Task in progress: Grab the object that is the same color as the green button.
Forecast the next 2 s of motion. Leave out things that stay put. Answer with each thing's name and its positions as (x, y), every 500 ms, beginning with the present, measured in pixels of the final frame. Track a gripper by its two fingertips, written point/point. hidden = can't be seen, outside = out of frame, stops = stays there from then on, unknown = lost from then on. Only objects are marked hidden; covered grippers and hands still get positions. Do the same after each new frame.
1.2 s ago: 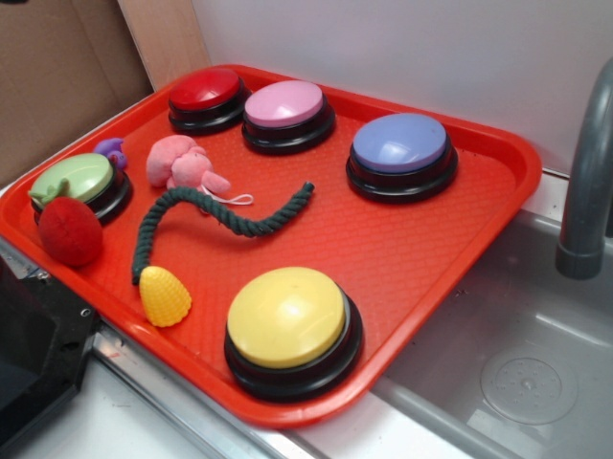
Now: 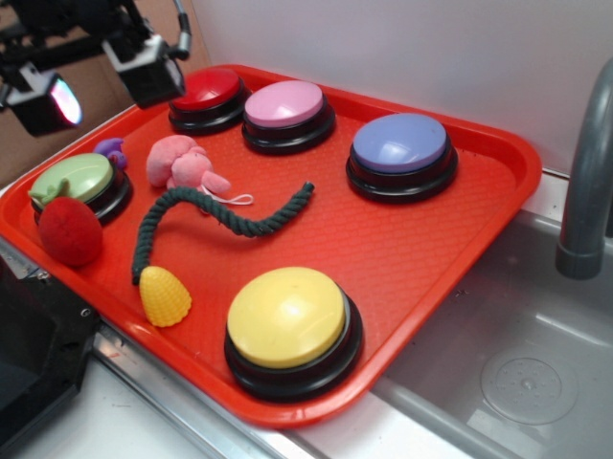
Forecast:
dark green rope: (213, 210) (213, 210) (213, 210) (190, 153) (168, 96)
robot's right gripper: (84, 130)/(166, 107) (161, 217)/(236, 188) (202, 239)/(263, 215) (214, 179)/(244, 170) (181, 76)/(206, 68)

